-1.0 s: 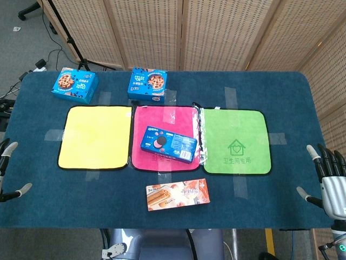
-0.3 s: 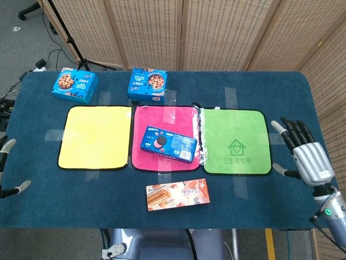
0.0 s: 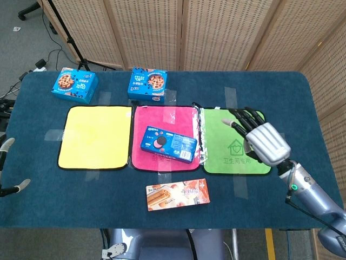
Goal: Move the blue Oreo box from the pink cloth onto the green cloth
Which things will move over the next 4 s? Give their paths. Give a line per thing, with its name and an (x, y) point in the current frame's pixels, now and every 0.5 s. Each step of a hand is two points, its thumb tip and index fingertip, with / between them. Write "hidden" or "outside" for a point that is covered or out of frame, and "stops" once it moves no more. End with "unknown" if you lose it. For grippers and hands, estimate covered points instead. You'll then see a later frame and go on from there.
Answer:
blue Oreo box: (169, 145) (169, 145) (169, 145) (169, 145) (169, 145) (186, 140) (217, 132) (227, 131) (227, 131)
left robot hand: (30, 180)/(14, 139) (31, 177)/(16, 136) (29, 175)/(13, 135) (27, 174)/(9, 134) (26, 173)/(8, 133) (30, 175)/(14, 135) (36, 176)/(24, 136) (39, 178)/(27, 138) (39, 179)/(28, 139)
right robot hand: (245, 141)/(222, 120) (183, 139)/(167, 126) (147, 151)/(130, 141) (144, 152)/(128, 144) (146, 152)/(131, 144) (164, 151)/(151, 142) (197, 139)/(184, 130) (206, 139)/(190, 129) (203, 141)/(185, 128)

